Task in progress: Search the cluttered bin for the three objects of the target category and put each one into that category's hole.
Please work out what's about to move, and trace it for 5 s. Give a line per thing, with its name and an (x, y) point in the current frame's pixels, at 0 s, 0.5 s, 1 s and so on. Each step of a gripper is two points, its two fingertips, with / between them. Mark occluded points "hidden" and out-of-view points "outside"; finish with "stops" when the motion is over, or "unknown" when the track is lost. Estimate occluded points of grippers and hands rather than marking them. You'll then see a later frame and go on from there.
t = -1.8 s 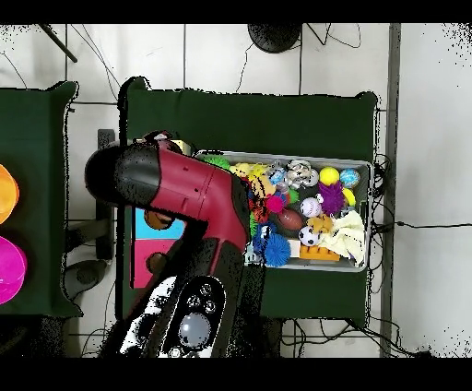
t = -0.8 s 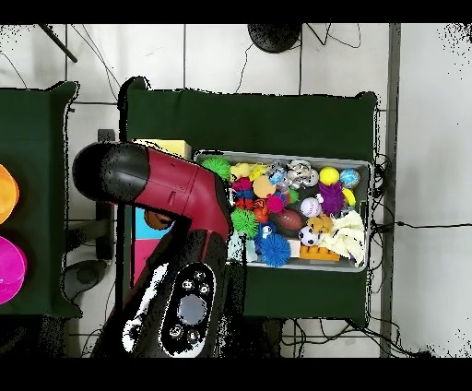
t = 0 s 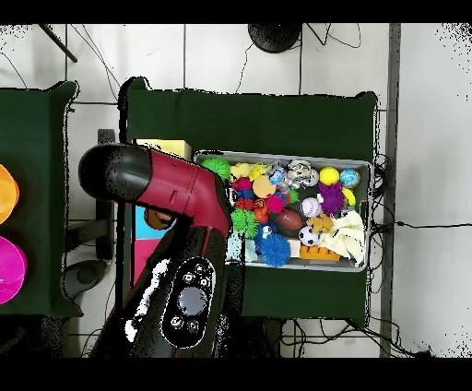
gripper: (157, 165)/(157, 165) (157, 168)/(157, 168) (160, 165)/(160, 165) (164, 160)/(164, 160) (166, 161)/(166, 161) (172, 159)/(172, 159) (172, 157)/(172, 157) (170, 156)/(170, 156) (170, 156)/(170, 156) (165, 156)/(165, 156) (161, 144)/(161, 144)

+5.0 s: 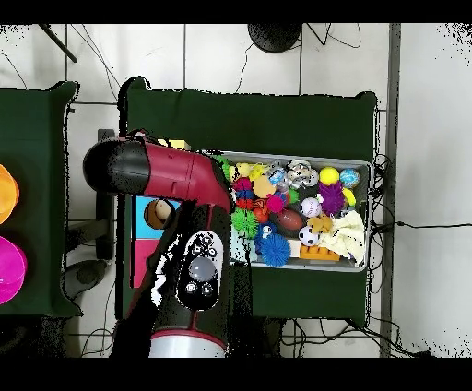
gripper: (161, 144)/(161, 144) (158, 142)/(158, 142) (161, 160)/(161, 160) (170, 164)/(170, 164) (173, 174)/(173, 174) (167, 185)/(167, 185) (157, 181)/(157, 181) (154, 168)/(154, 168) (162, 172)/(162, 172) (194, 165)/(194, 165) (206, 170)/(206, 170)

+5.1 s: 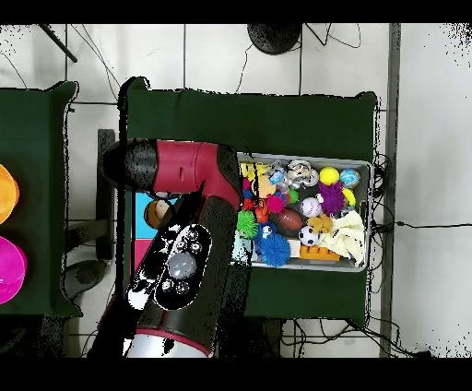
gripper: (206, 172)/(206, 172) (195, 165)/(195, 165) (181, 147)/(181, 147) (170, 139)/(170, 139) (170, 149)/(170, 149) (167, 161)/(167, 161) (163, 168)/(163, 168) (157, 164)/(157, 164) (157, 159)/(157, 159) (165, 166)/(165, 166) (181, 172)/(181, 172)

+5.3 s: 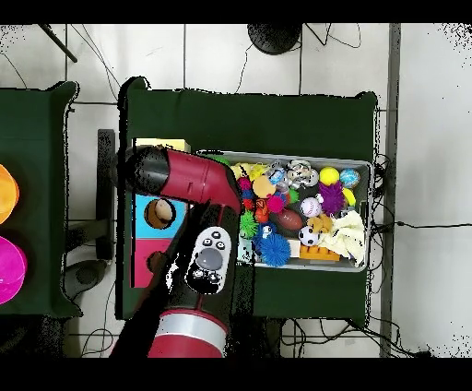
gripper: (179, 163)/(179, 163) (179, 162)/(179, 162) (178, 163)/(178, 163) (175, 170)/(175, 170) (185, 171)/(185, 171) (191, 161)/(191, 161) (184, 157)/(184, 157) (168, 154)/(168, 154) (168, 152)/(168, 152) (165, 141)/(165, 141) (160, 139)/(160, 139)

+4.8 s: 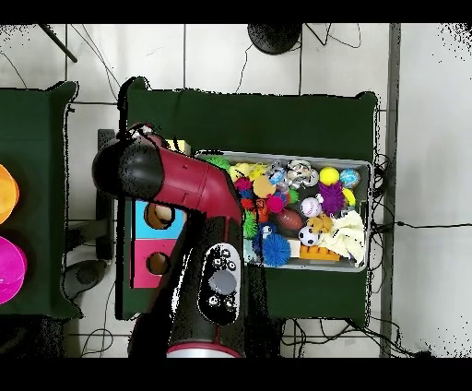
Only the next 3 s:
gripper: (161, 137)/(161, 137) (159, 143)/(159, 143) (161, 159)/(161, 159) (166, 163)/(166, 163) (167, 161)/(167, 161) (164, 158)/(164, 158) (163, 157)/(163, 157)

